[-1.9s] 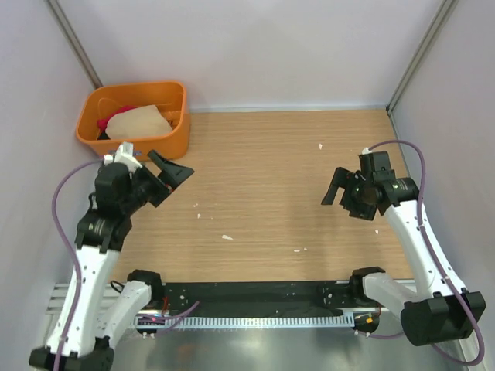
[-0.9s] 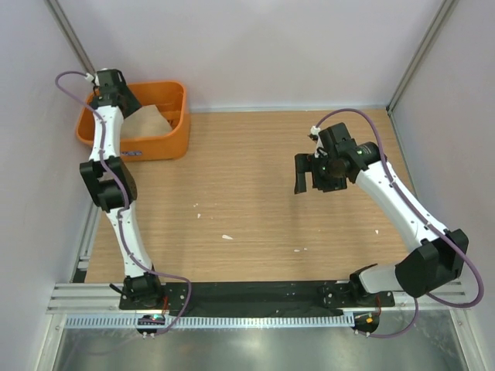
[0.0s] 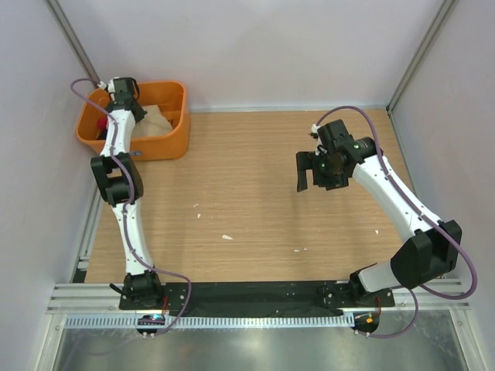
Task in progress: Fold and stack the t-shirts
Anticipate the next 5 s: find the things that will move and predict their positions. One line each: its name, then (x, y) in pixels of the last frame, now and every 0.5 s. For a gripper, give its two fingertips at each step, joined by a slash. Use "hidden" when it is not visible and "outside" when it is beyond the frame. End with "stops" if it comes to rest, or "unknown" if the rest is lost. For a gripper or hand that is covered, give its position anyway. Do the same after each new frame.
beige t-shirt: (141, 124) (148, 82) (158, 74) (240, 185) (258, 211) (258, 211) (292, 200) (389, 120) (300, 190) (294, 195) (294, 195)
robot's left gripper: (139, 118)/(139, 118) (121, 46)/(121, 46) (160, 40)/(160, 40) (210, 200)/(228, 197) (224, 222)/(236, 223) (243, 218)/(253, 219) (231, 211)/(239, 213) (193, 208)/(205, 210) (182, 210)/(204, 210) (229, 211)/(247, 215) (237, 213)/(247, 215)
robot's right gripper: (299, 190)/(325, 188) (296, 189)/(323, 188) (293, 185)/(319, 188) (285, 196)/(308, 201) (308, 224)/(324, 230) (311, 226)/(318, 230) (347, 191)/(348, 191) (283, 124)/(285, 125) (258, 155)/(278, 164) (318, 193)/(337, 199) (332, 220)/(352, 231)

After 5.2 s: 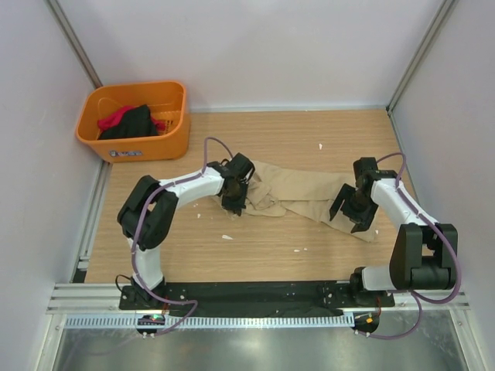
beige t-shirt: (294, 195) (264, 212) (260, 215) (260, 215) (260, 215) (260, 215) (260, 215) (260, 215) (260, 213) (261, 211) (264, 209)
robot's left gripper: (239, 213)/(239, 213) (207, 221)/(218, 222) (201, 230)/(218, 226) (184, 241)/(200, 232) (188, 241)/(200, 233) (192, 242)/(202, 236) (196, 239)/(205, 233) (199, 237)/(202, 236) (199, 218)/(199, 218) (195, 199)/(195, 199) (197, 200)/(197, 200)
robot's right gripper: (332, 220)/(351, 231) (326, 220)/(345, 231) (322, 216)/(342, 226) (321, 219)/(341, 228) (320, 221)/(340, 230) (319, 221)/(339, 231) (319, 221)/(339, 231) (319, 221)/(339, 231) (341, 227)/(350, 234) (340, 218)/(354, 230) (338, 204)/(344, 213)

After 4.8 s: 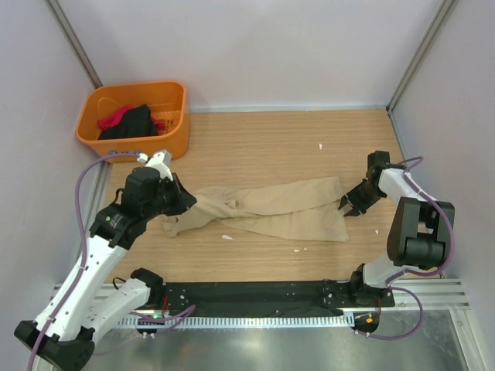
beige t-shirt: (264, 209) (264, 209) (264, 209) (263, 210) (265, 210) (264, 209) (251, 204) (250, 155) (241, 124) (220, 159) (208, 169)
robot's left gripper: (195, 199)/(195, 199) (197, 200)/(197, 200) (196, 200)/(196, 200) (196, 195)/(196, 195) (194, 197)/(194, 197) (194, 199)/(194, 199) (189, 187)/(189, 187) (172, 111)/(172, 111) (128, 76)/(128, 76) (74, 86)/(74, 86) (131, 69)/(131, 69)
robot's right gripper: (340, 209)/(345, 215) (339, 203)/(344, 214) (337, 211)/(341, 220) (338, 214)/(339, 218) (336, 218)/(337, 222) (336, 217)/(337, 220) (346, 202)/(346, 202) (368, 120)/(368, 120) (399, 69)/(399, 69) (404, 69)/(404, 69) (395, 91)/(395, 91)

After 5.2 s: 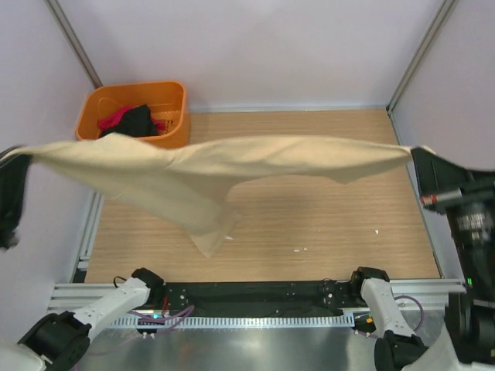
beige t-shirt: (203, 174) (249, 213) (297, 209) (294, 165) (280, 149) (260, 153) (279, 198) (298, 202) (299, 199) (301, 199) (301, 203)
robot's left gripper: (34, 139)/(34, 139) (197, 30)/(197, 30) (249, 116)/(249, 116) (242, 78)/(242, 78) (200, 18)/(200, 18) (82, 61)/(82, 61) (221, 55)/(221, 55) (242, 117)/(242, 117) (245, 105)/(245, 105) (244, 110)/(244, 110) (245, 131)/(245, 131)
robot's right gripper: (418, 142)/(418, 142) (400, 136)/(400, 136) (370, 161)/(370, 161) (380, 125)/(380, 125) (433, 85)/(433, 85) (474, 96)/(474, 96) (403, 111)/(403, 111) (365, 148)/(365, 148) (374, 132)/(374, 132) (374, 137)/(374, 137) (381, 146)/(381, 146)

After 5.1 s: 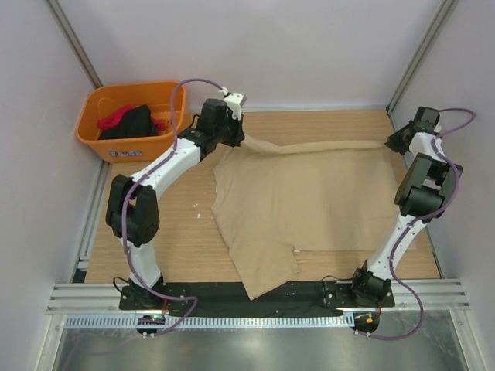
robot's left gripper: (243, 136)/(243, 136) (229, 164)/(229, 164) (227, 173)/(227, 173) (222, 178)/(222, 178) (221, 182)/(221, 182) (222, 183)/(222, 183) (222, 174)/(222, 174) (232, 116)/(232, 116) (232, 130)/(232, 130) (225, 160)/(225, 160) (221, 173)/(221, 173)
robot's right gripper: (387, 144)/(387, 144) (385, 153)/(385, 153) (382, 171)/(382, 171) (386, 172)/(386, 172) (385, 178)/(385, 178) (385, 180)/(385, 180) (385, 174)/(385, 174) (383, 138)/(383, 138) (380, 144)/(380, 144) (387, 163)/(387, 163) (385, 172)/(385, 172)

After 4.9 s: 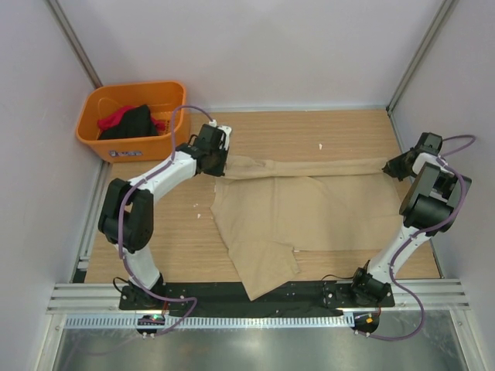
robot's left gripper: (221, 172)/(221, 172) (222, 177)/(222, 177) (220, 175)/(226, 176) (216, 154)/(231, 156) (218, 147)/(229, 147) (221, 155)/(230, 155) (224, 158)/(226, 158) (224, 157)/(224, 157) (221, 152)/(221, 152) (208, 149)/(221, 148) (220, 180)/(227, 180)
robot's right gripper: (385, 170)/(385, 170) (385, 174)/(385, 174) (392, 165)/(398, 177) (384, 151)/(395, 166) (381, 151)/(395, 163) (380, 156)/(393, 166) (380, 154)/(391, 163) (380, 157)/(384, 159) (387, 157)/(387, 157) (375, 143)/(390, 153) (287, 134)/(300, 139)

